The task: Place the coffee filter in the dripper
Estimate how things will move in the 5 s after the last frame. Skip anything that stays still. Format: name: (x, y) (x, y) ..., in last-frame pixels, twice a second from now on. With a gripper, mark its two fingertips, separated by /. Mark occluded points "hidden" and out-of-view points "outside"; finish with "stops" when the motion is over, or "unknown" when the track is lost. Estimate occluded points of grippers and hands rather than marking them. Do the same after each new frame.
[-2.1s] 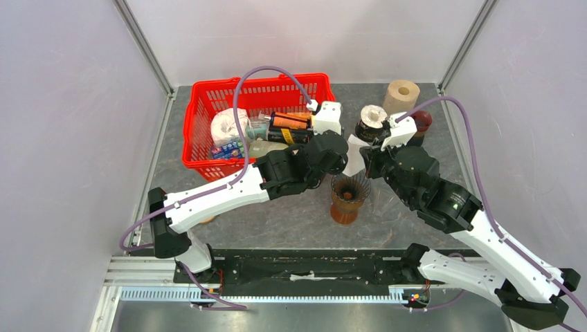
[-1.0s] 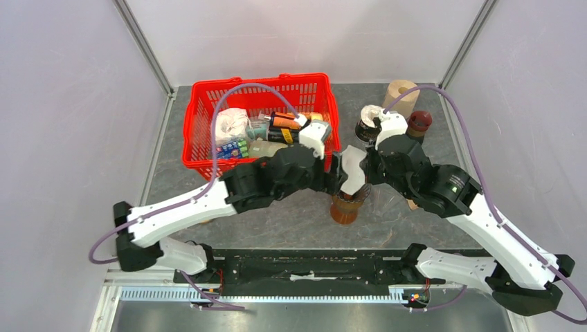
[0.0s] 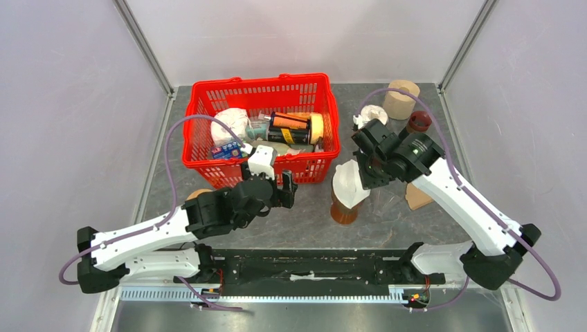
robot's left gripper: (270, 178)/(295, 184) (263, 178)/(289, 183) (264, 178)/(290, 183) (264, 178)/(290, 183) (264, 178)/(290, 183) (260, 179)/(286, 183) (258, 179)/(284, 183) stops
robot's right gripper: (365, 184)/(365, 184) (362, 185)/(362, 185) (362, 186)/(363, 186) (358, 186)/(370, 183) (357, 176)/(370, 173) (343, 180)/(350, 179) (347, 188)/(351, 187) (345, 189)/(348, 188) stops

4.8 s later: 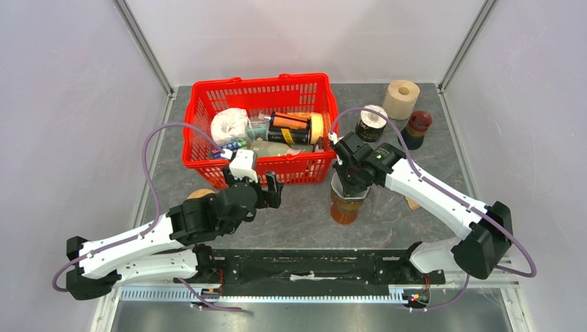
robot's right gripper: (345, 194)/(347, 193) (345, 193)/(346, 192) (344, 194)/(346, 193) (346, 193)/(347, 193) (345, 194)/(348, 193) (345, 195)/(350, 193) (346, 195)/(350, 194) (347, 196)/(351, 195) (348, 195)/(351, 193) (348, 190)/(351, 189) (359, 174)/(369, 172)

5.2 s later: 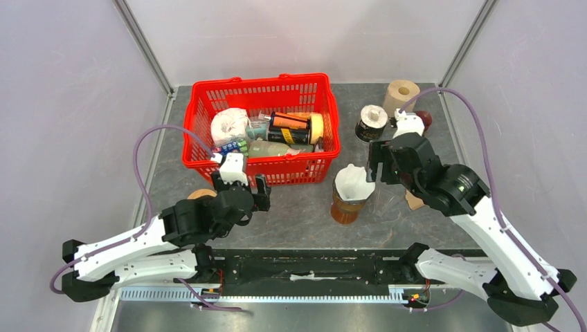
wooden ring holder: (202, 205) (202, 205) hidden hidden hidden hidden hidden (227, 210) (268, 189) (305, 197) (318, 208)
robot's left gripper: (241, 185)/(268, 187) (226, 197)/(253, 194) (200, 211)/(224, 196) (201, 206)/(222, 190) (201, 208)/(219, 192) (209, 205)/(219, 198) (215, 208)/(224, 202) (228, 203)/(237, 197) (272, 186)/(276, 186) (308, 201)/(306, 208) (315, 218)/(310, 228)
robot's right gripper: (367, 165)/(395, 164) (397, 165)/(427, 174) (391, 172)/(419, 183) (389, 171)/(416, 181) (387, 171)/(414, 180) (388, 170)/(415, 180) (388, 170)/(416, 180) (388, 171)/(415, 179) (362, 175)/(384, 174) (342, 201)/(347, 178) (350, 214)/(340, 181)

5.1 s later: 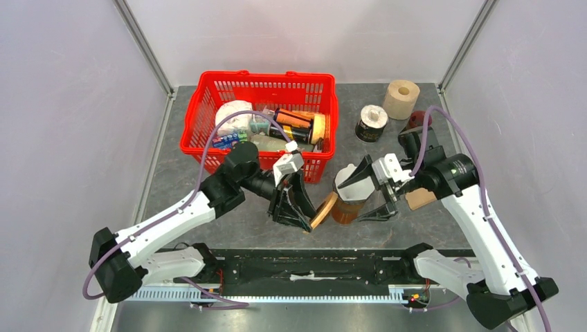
wooden ring holder: (322, 212) (321, 190) (318, 169) (320, 155) hidden hidden hidden (428, 107) (422, 113) stops
robot's left gripper: (317, 219)/(312, 228) (314, 180)/(314, 193) (312, 178)/(312, 191) (317, 174)/(317, 187) (308, 157)/(314, 188) (257, 162)/(281, 172) (239, 171)/(265, 174) stops
robot's right gripper: (350, 219)/(338, 187) (339, 180)/(346, 153) (337, 139)/(352, 139) (324, 155)/(324, 155) (340, 139)/(341, 139) (426, 102)/(427, 104) (446, 100)/(447, 102) (437, 110)/(438, 111) (432, 111)/(433, 115) (432, 110)/(435, 123) (434, 108)/(439, 124)

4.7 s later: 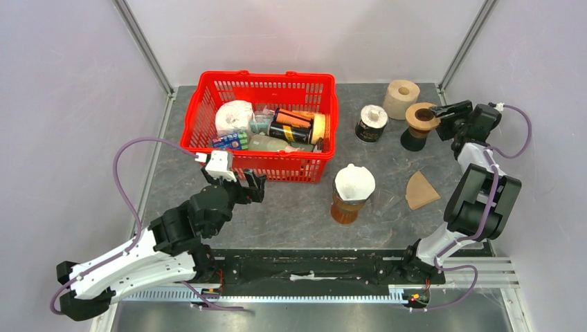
clear glass dripper cone: (387, 209) (387, 209) (387, 209) (387, 209) (387, 209) (387, 209) (387, 209) (393, 181) (413, 139) (429, 108) (429, 101)
robot's right gripper: (432, 109)/(436, 123) (435, 110)/(440, 126) (442, 111)/(450, 134) (430, 137)/(439, 160) (408, 180)/(416, 205) (393, 195)/(400, 214) (393, 202)/(396, 210) (397, 194)/(397, 194) (432, 135)/(432, 135) (448, 112)/(448, 112) (447, 103)/(447, 103)

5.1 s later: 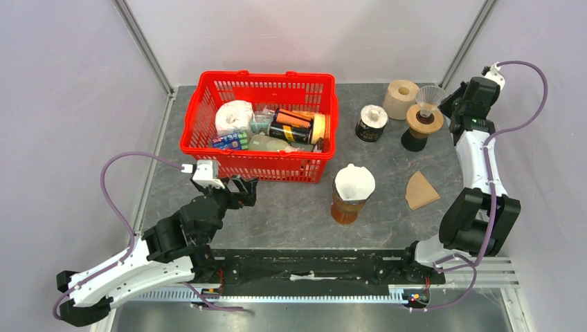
wooden ring holder: (425, 118) (425, 117) (425, 115) (425, 115) (425, 115) (425, 114) (426, 111) (427, 107) (429, 105) (430, 101) (431, 99)
clear glass dripper cone: (429, 100) (427, 105) (428, 102) (430, 101) (430, 102) (429, 103) (431, 101) (431, 96) (432, 94) (434, 91) (436, 88)
dark red carafe: (418, 132) (418, 131) (418, 129) (418, 128) (418, 128) (418, 128) (420, 125) (421, 122) (422, 119) (424, 115) (425, 113)

